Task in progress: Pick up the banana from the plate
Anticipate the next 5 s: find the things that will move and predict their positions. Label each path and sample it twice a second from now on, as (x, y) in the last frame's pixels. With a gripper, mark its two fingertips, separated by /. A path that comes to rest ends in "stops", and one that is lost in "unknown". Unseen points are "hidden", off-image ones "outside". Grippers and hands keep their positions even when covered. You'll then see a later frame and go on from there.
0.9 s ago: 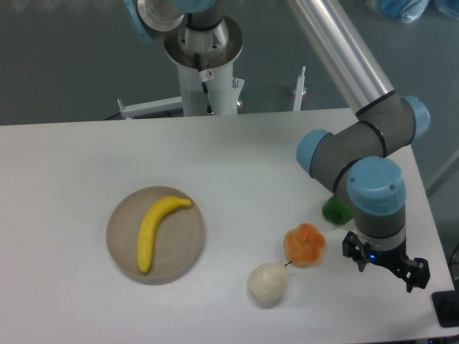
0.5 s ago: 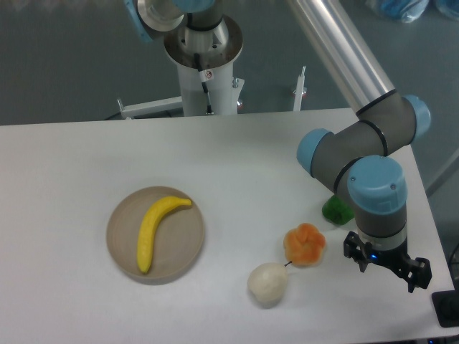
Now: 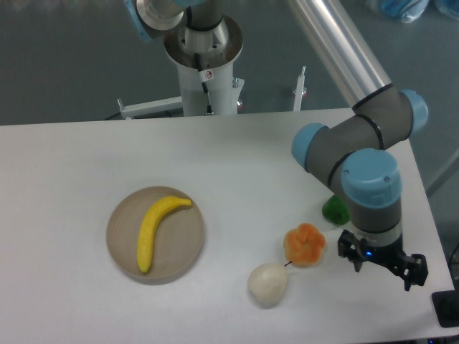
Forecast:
yellow banana: (154, 226) (154, 226) (154, 226) (154, 226) (154, 226) (154, 226) (154, 226) (153, 226) (154, 228) (186, 225) (232, 215)
gripper: (409, 285)/(364, 268) (361, 253)/(315, 240) (266, 217)/(224, 204) (209, 228)/(170, 219) (182, 232)/(144, 223) (165, 233)/(130, 224) (160, 237)/(126, 227) (151, 235)/(137, 231) (149, 236)/(139, 233) (173, 235)/(164, 232) (251, 222)/(241, 219)

